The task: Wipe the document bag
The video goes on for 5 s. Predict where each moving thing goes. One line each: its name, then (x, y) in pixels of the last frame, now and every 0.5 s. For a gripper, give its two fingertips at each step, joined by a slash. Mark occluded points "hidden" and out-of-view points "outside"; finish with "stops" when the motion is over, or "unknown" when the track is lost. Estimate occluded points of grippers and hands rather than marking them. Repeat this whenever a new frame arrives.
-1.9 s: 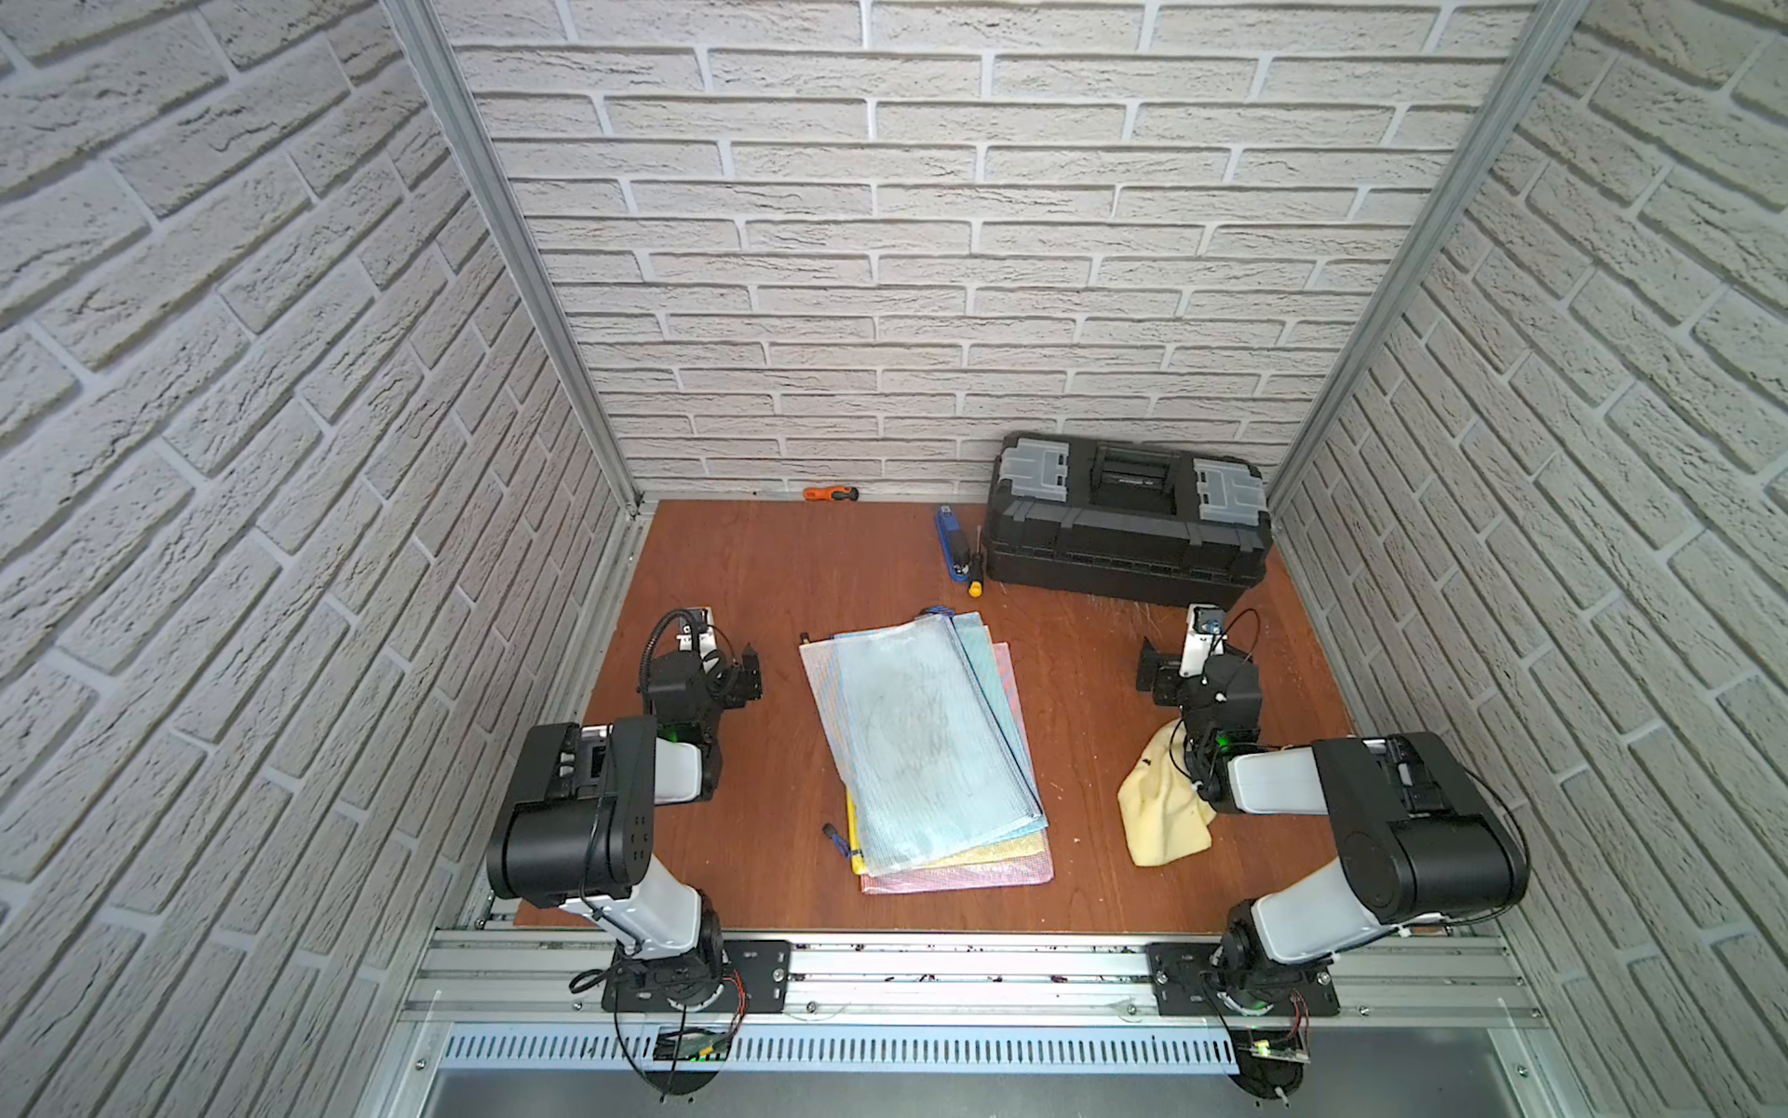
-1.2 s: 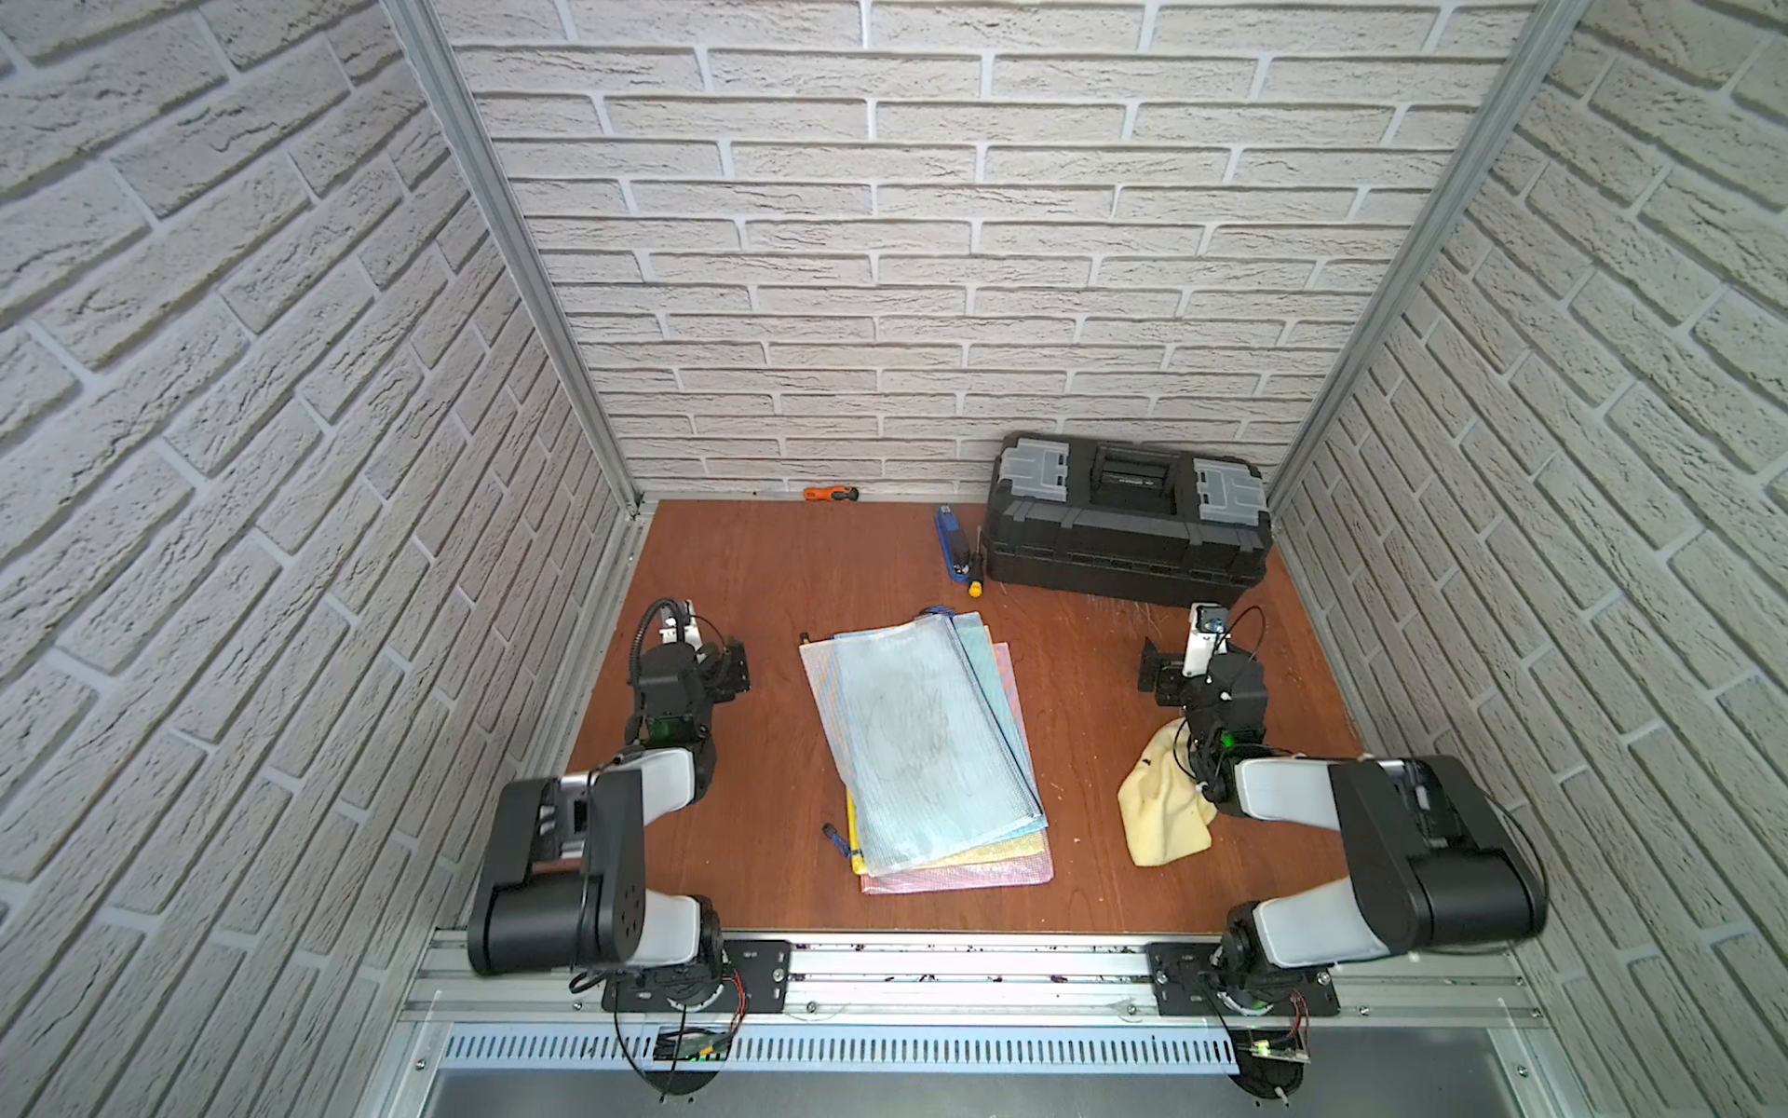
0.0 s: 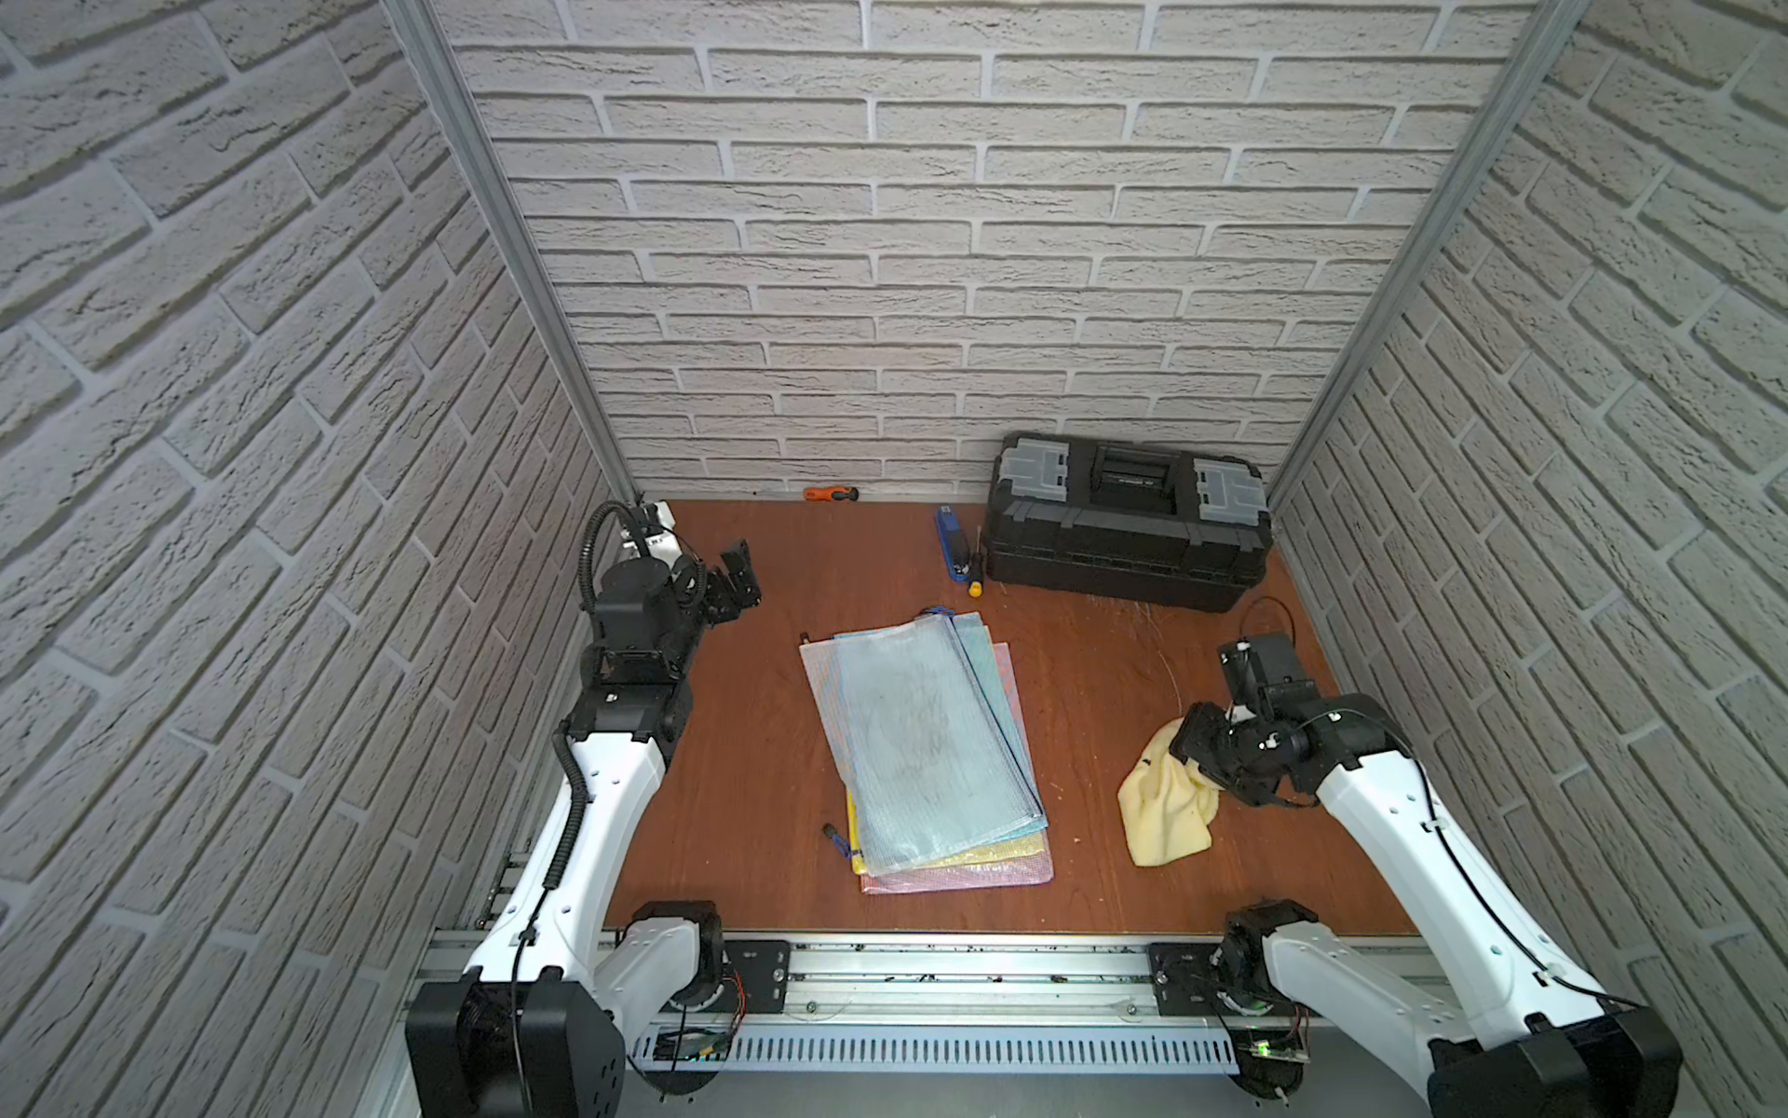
translucent white mesh document bag: (919, 743) (919, 743) (919, 743) (919, 743) (919, 743) (919, 743) (919, 743) (860, 669) (796, 590) (773, 569) (873, 578)
yellow cloth: (1173, 797) (1173, 797) (1176, 797) (1178, 763) (1134, 741) (1095, 752) (1090, 766) (1061, 763) (1031, 760) (926, 735) (992, 618)
stack of blue, yellow and pink document bags: (939, 752) (939, 752) (939, 752) (939, 752) (939, 752) (939, 752) (939, 752) (917, 749) (894, 746) (789, 742) (768, 738)
robot's left gripper: (672, 562)/(742, 545) (699, 569)/(765, 553) (707, 578)/(768, 563) (733, 597)/(790, 583) (761, 649)/(812, 631) (783, 698)/(829, 677) (829, 712)/(844, 705) (842, 683)/(842, 683) (781, 548)/(781, 548) (745, 534)/(745, 534) (855, 505)/(855, 504)
robot's right gripper: (1173, 745)/(1214, 771) (1160, 763)/(1201, 785) (1161, 757)/(1187, 768) (1172, 750)/(1173, 751) (1132, 662)/(1132, 662) (1075, 711)/(1075, 711) (1056, 717)/(1056, 717) (1043, 728)/(1043, 728) (956, 735)/(956, 735) (833, 710)/(833, 710) (1007, 558)/(1007, 558)

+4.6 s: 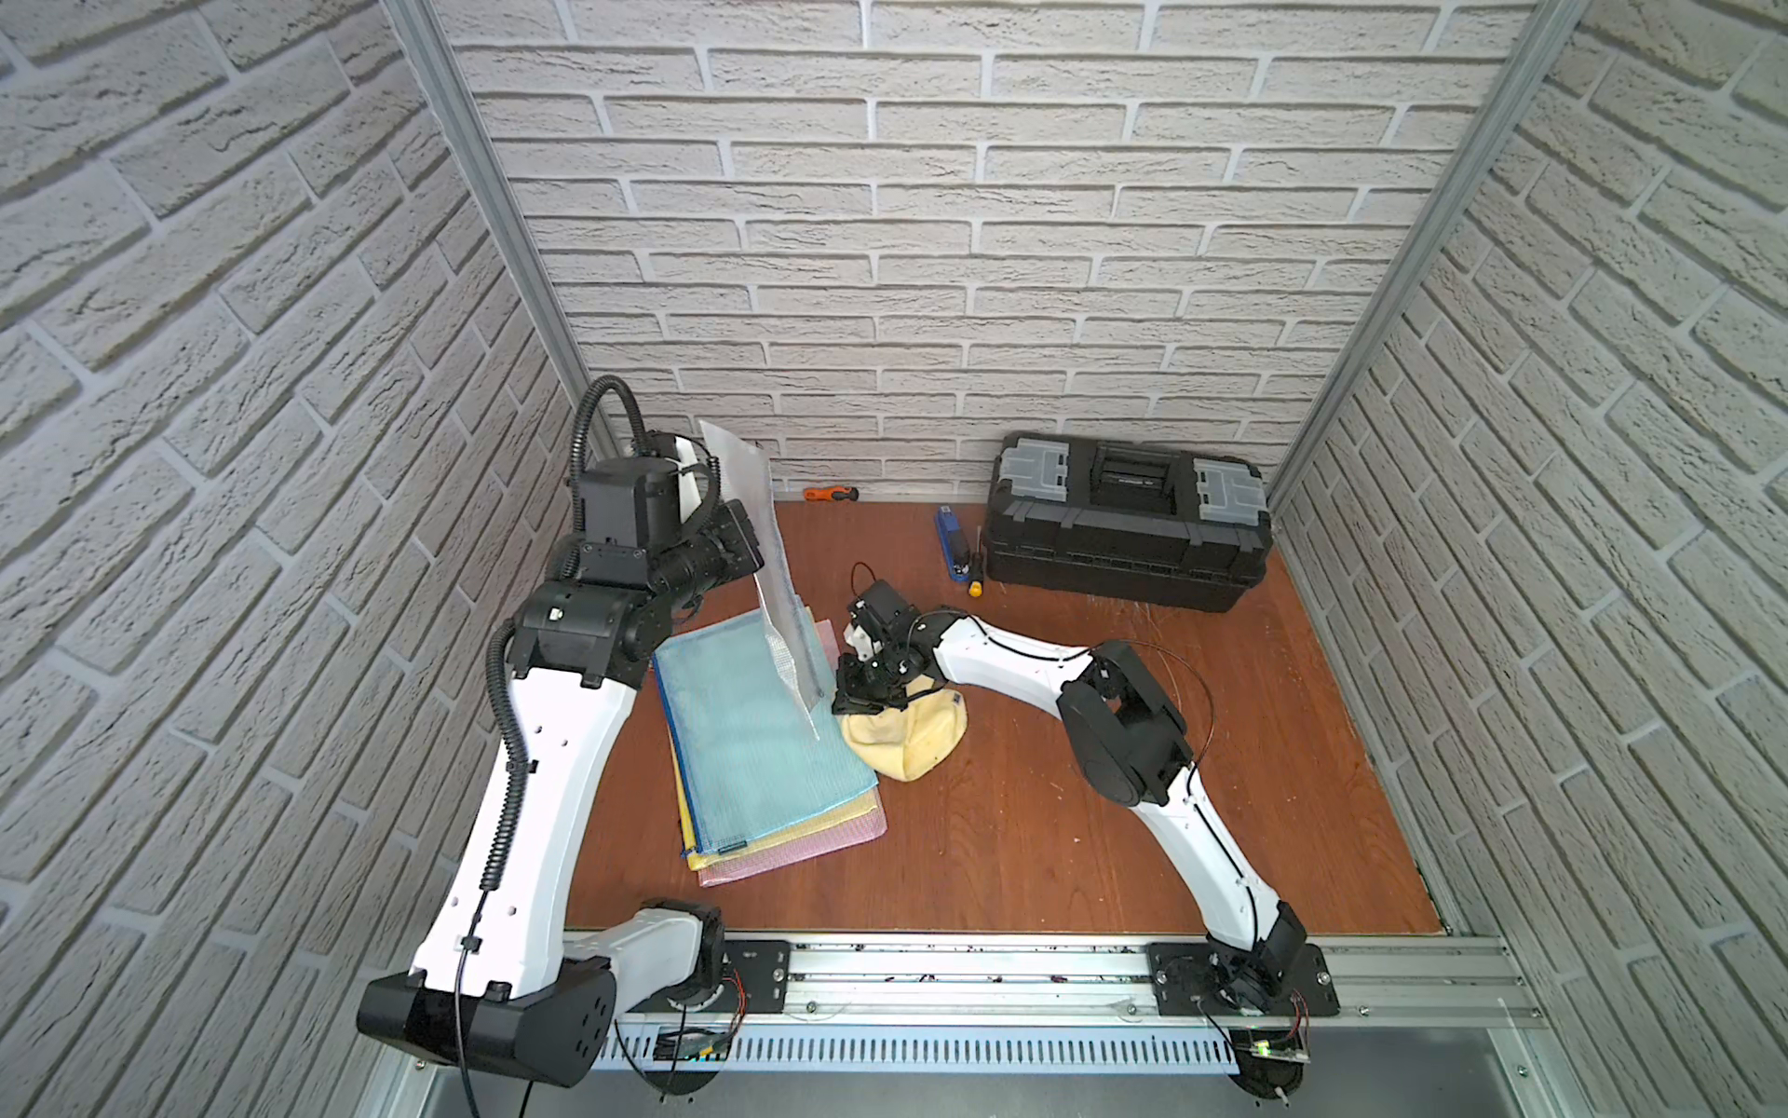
translucent white mesh document bag: (768, 565) (900, 581) (1009, 665) (1057, 782) (1059, 802) (1038, 797) (1031, 788) (1028, 777) (1017, 780) (1009, 783) (1031, 766)
yellow cloth: (905, 729) (1014, 590) (1154, 674) (1058, 713) (1036, 722) (1008, 712) (1009, 712) (1017, 716) (991, 787) (964, 847) (1025, 827)
robot's left gripper: (750, 526)/(750, 526) (897, 510)/(898, 509) (970, 609)/(970, 609) (939, 744)/(975, 730) (925, 649)/(927, 649) (945, 681)/(945, 681) (937, 705)/(937, 705) stops
robot's right gripper: (838, 705)/(838, 705) (1068, 548)/(1068, 548) (1146, 591)/(1146, 591) (1066, 646)/(1067, 646) (1033, 746)/(1033, 746) (998, 737)/(998, 737) (985, 719)/(985, 719) (1018, 743)/(1018, 743) (1053, 810)/(1053, 810) (927, 839)/(927, 839) (1004, 855)/(1005, 855)

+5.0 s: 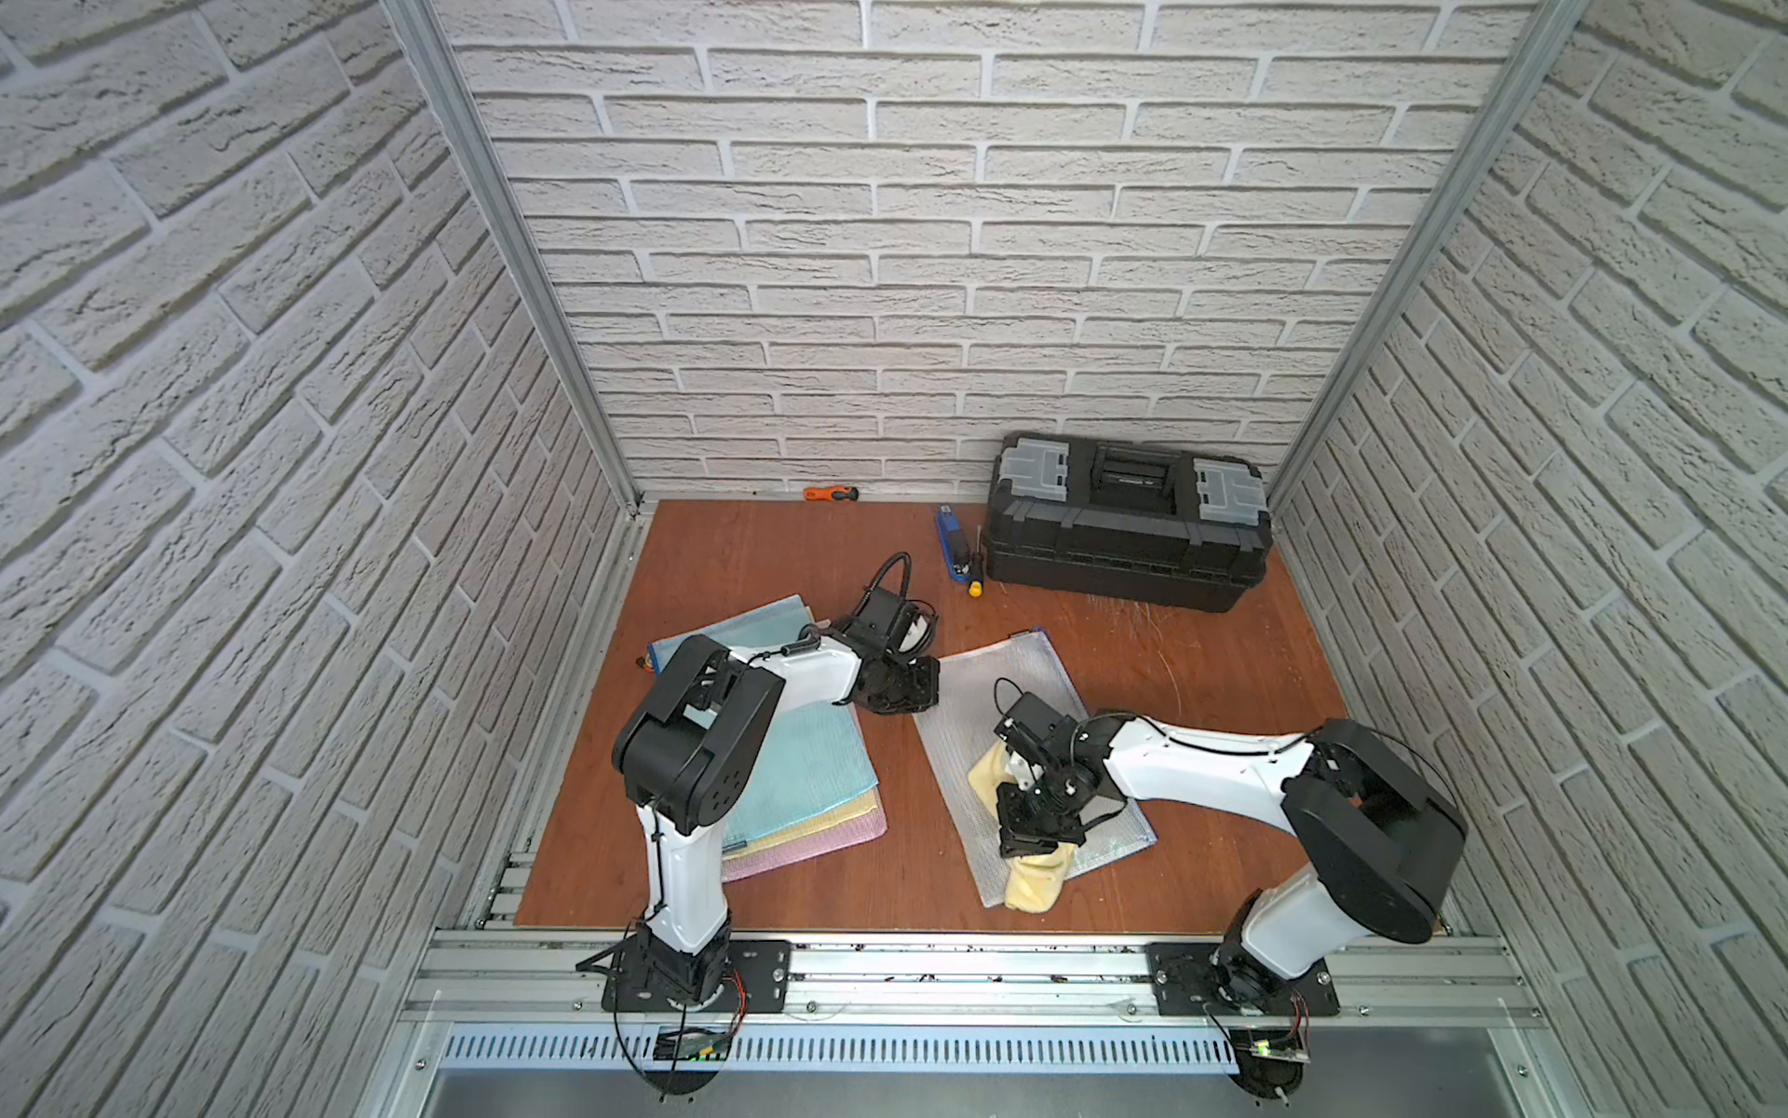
yellow cloth: (1025, 827) (1070, 836) (1019, 821) (1085, 854) (1104, 853) (1022, 816) (1092, 824) (1132, 829) (1134, 825) stops
robot's left gripper: (934, 700)/(934, 700) (934, 700)/(934, 700) (934, 700)/(934, 700) (933, 700)/(934, 700) (933, 700)/(934, 700) (928, 695)/(928, 695) (928, 695)/(928, 695) (898, 661)/(942, 654) (885, 725)/(939, 709) (862, 691)/(883, 672) (903, 756)/(936, 728)
robot's right gripper: (1004, 855)/(1005, 855) (1022, 797)/(1023, 797) (964, 781)/(964, 781) (1055, 842)/(1055, 842) (1014, 798)/(1014, 798) (944, 758)/(944, 758) (1089, 795)/(1089, 795) (1113, 768)/(1113, 768) (1105, 772)/(1105, 772) (1108, 754)/(1108, 754) (1116, 752)/(1117, 752)

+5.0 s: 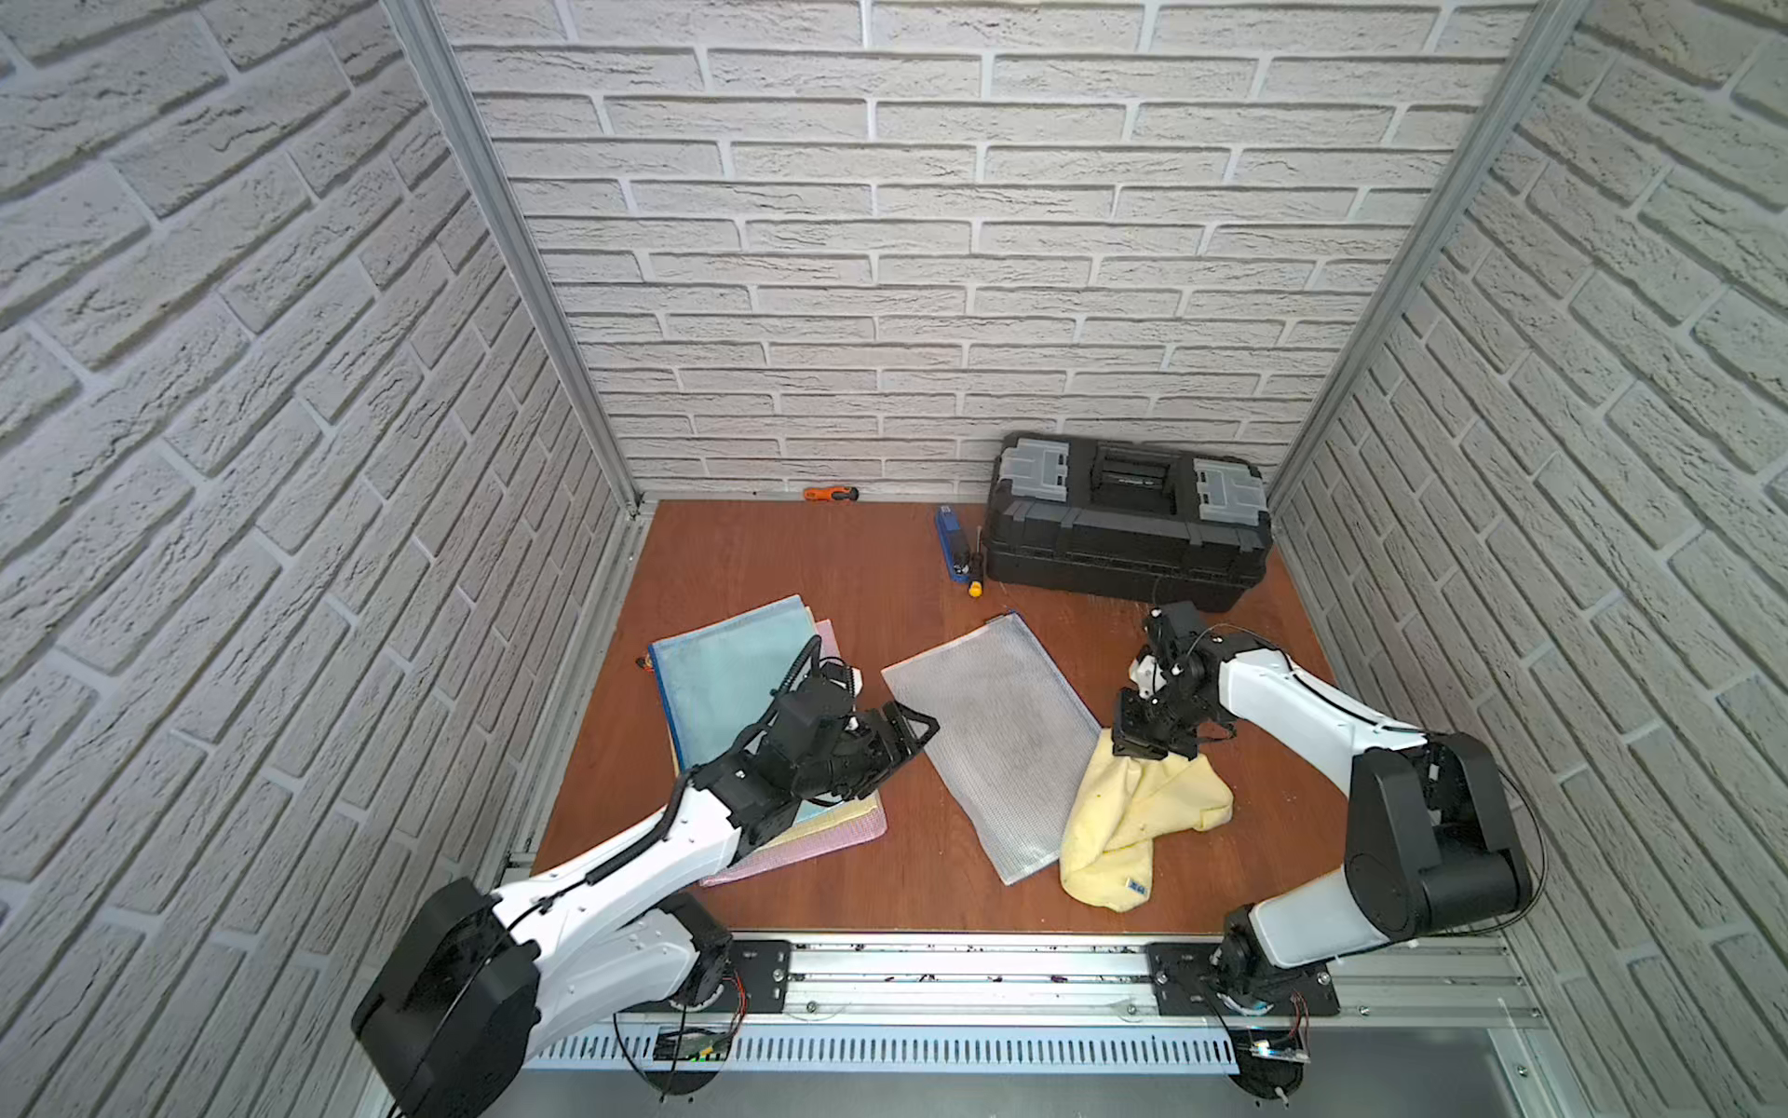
translucent white mesh document bag: (1014, 743) (1014, 743) (1020, 738) (1014, 700) (939, 646) (910, 661) (958, 714) (940, 729) (954, 798) (962, 843) (978, 861)
yellow cloth: (1134, 813) (1134, 813) (1137, 816) (1129, 780) (1123, 707) (1137, 688) (1146, 697) (1147, 708) (1136, 715) (1104, 729) (1037, 763)
robot's left gripper: (903, 756)/(936, 728) (953, 806)/(978, 778) (976, 795)/(977, 794) (988, 769)/(988, 769) (919, 669)/(919, 669) (933, 702)/(933, 702) (973, 718)/(973, 719) (885, 703)/(885, 703) (908, 769)/(908, 770) (927, 834)/(981, 899) (867, 785)/(867, 785)
robot's right gripper: (1116, 752)/(1117, 752) (1119, 758)/(1119, 758) (1118, 761)/(1118, 761) (1121, 723)/(1122, 724) (1150, 636)/(1150, 636) (1161, 628)/(1161, 628) (1183, 636)/(1183, 636) (1174, 646)/(1174, 646) (1159, 656)/(1159, 656) (1148, 658)/(1148, 658) (1042, 724)/(1042, 724)

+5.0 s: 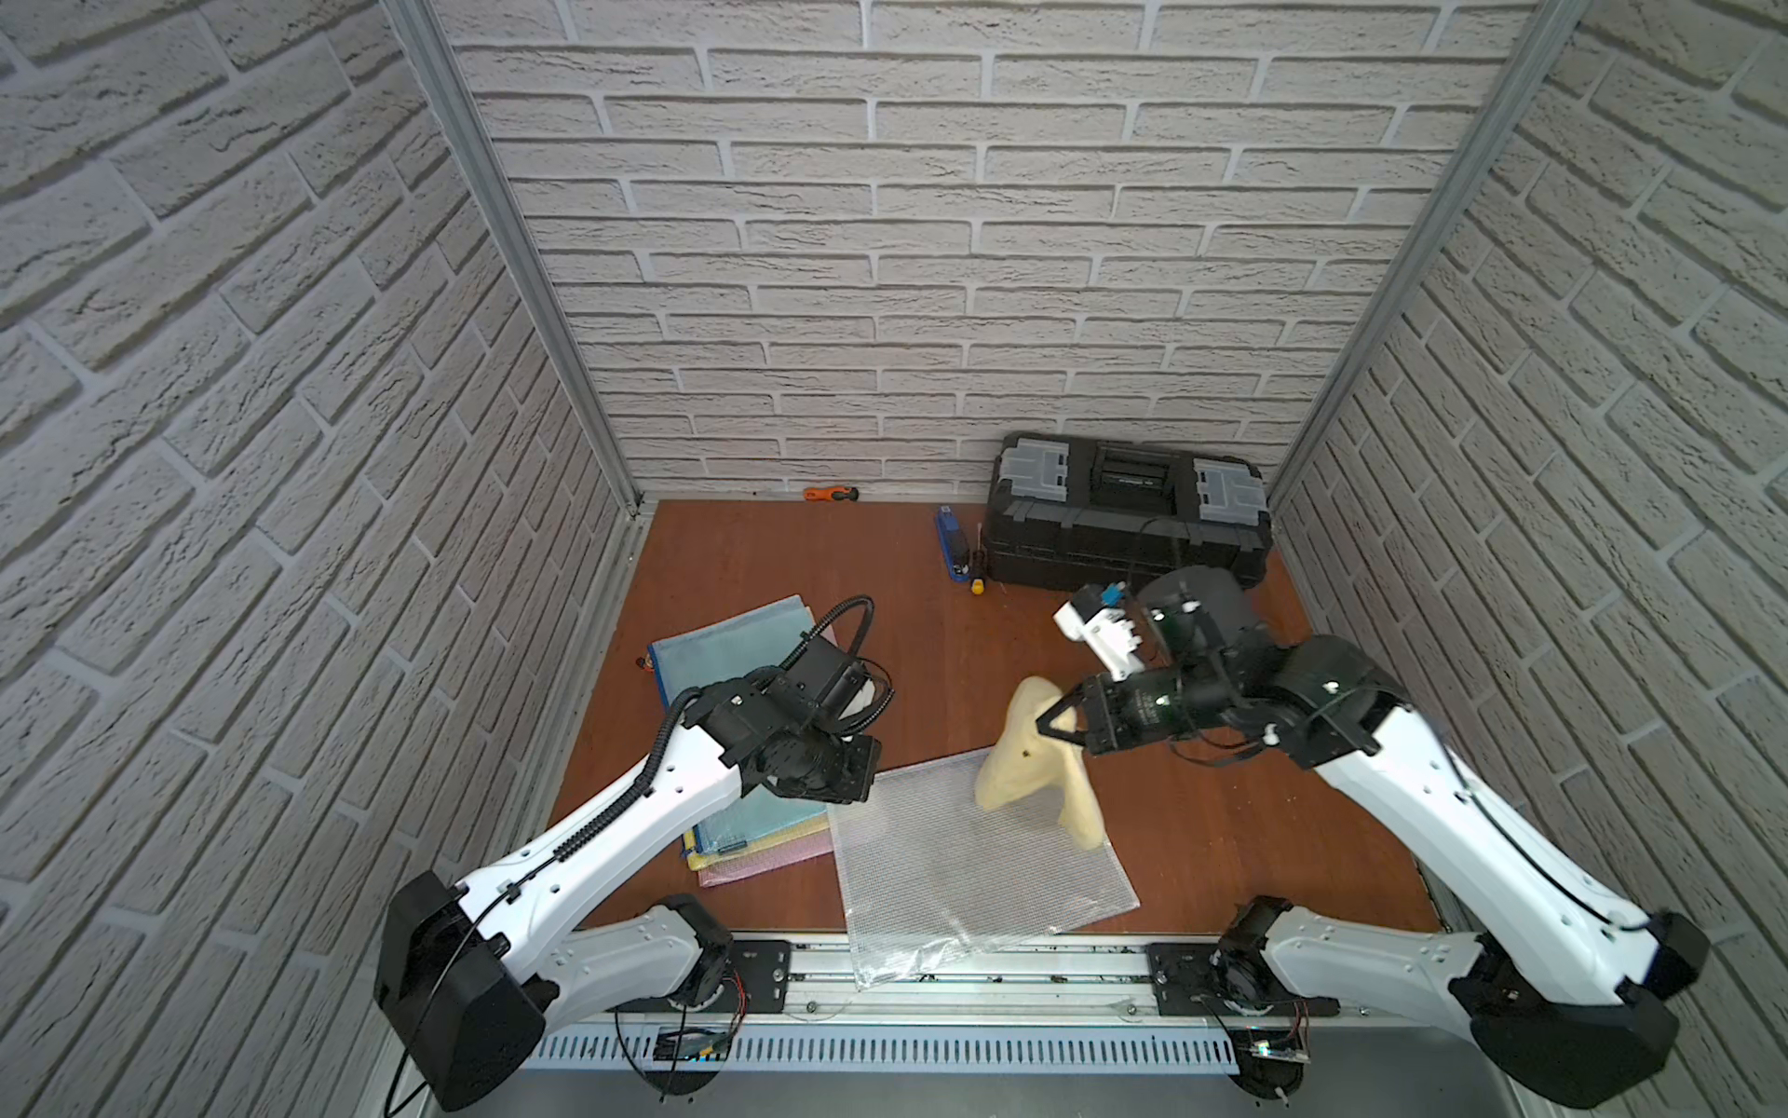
translucent white mesh document bag: (978, 861) (978, 861) (1009, 816) (1026, 771) (1031, 772) (1033, 774) (1037, 766) (1037, 764) (1037, 763) (1039, 753) (1039, 733)
yellow cloth: (1037, 763) (972, 841) (1009, 797) (1026, 756) (1024, 757) (990, 755) (1020, 760) (1131, 772) (1036, 772) (989, 764) (1043, 728)
robot's left gripper: (867, 785)/(867, 785) (852, 817)/(853, 817) (866, 800)/(866, 800) (898, 703)/(898, 703) stops
robot's right gripper: (1042, 724)/(1042, 724) (944, 807)/(945, 807) (1011, 770)/(1011, 770) (1031, 731)/(1031, 731) (1032, 707)/(1032, 707) (915, 717)/(915, 717) (966, 748)/(966, 748) (1095, 748)/(1095, 748) (942, 750)/(942, 750) (953, 821)/(953, 821) (1065, 798)/(1066, 799)

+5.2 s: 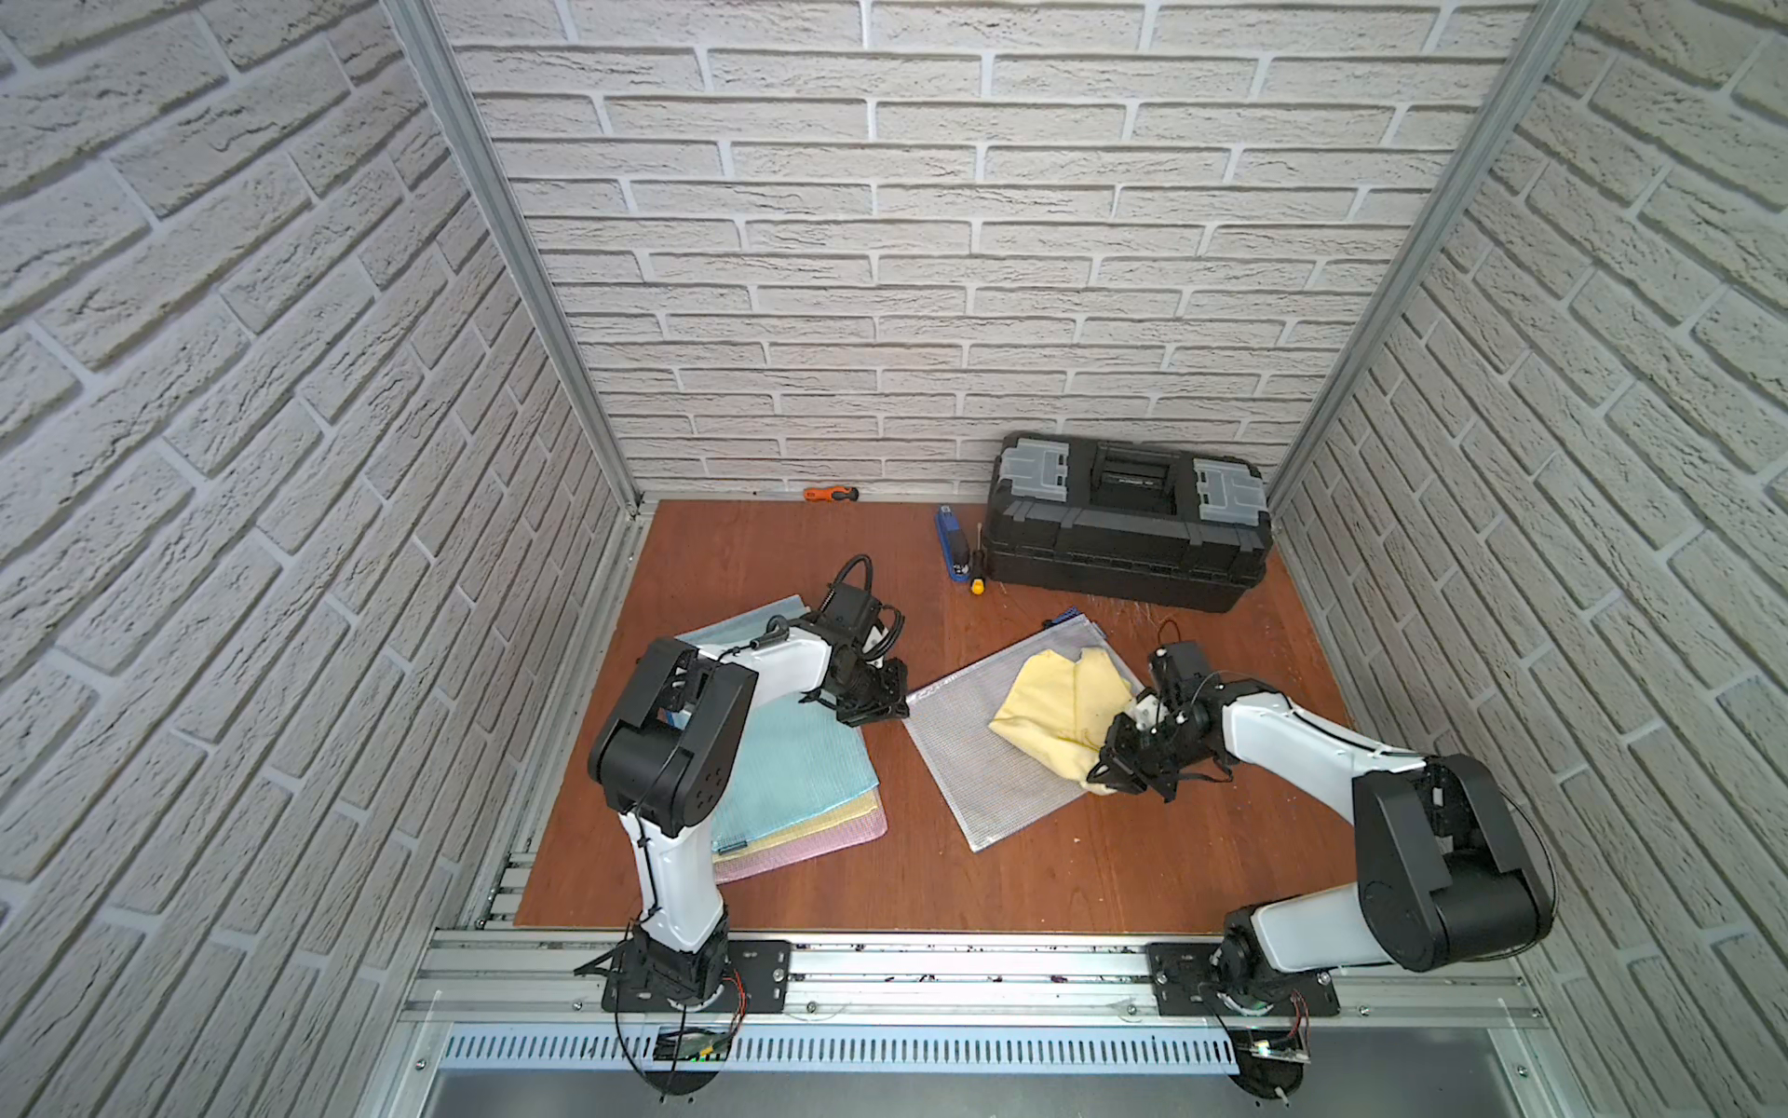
translucent white mesh document bag: (1039, 727) (1038, 725) (1037, 724) (1037, 724) (1037, 724) (1027, 733) (1014, 744) (1003, 753) (1006, 744) (1019, 733) (1015, 730)
yellow cloth: (1062, 716) (1087, 693) (1080, 684) (1095, 690) (1133, 701) (1141, 726) (1139, 756) (1137, 783) stops
robot's left gripper: (906, 714)/(906, 714) (904, 716)/(904, 716) (904, 717)/(904, 717) (907, 718)/(907, 718) (906, 719)/(907, 718) (908, 719)/(908, 719) (883, 716)/(937, 701) (868, 733)/(925, 720) (883, 703)/(932, 694) (905, 700)/(928, 695) (898, 692)/(943, 686)
robot's right gripper: (1091, 779)/(1092, 779) (1157, 733)/(1157, 733) (1087, 675)/(1087, 675) (1050, 662)/(1051, 662) (1121, 678)/(1121, 679) (1133, 769)/(1133, 769) stops

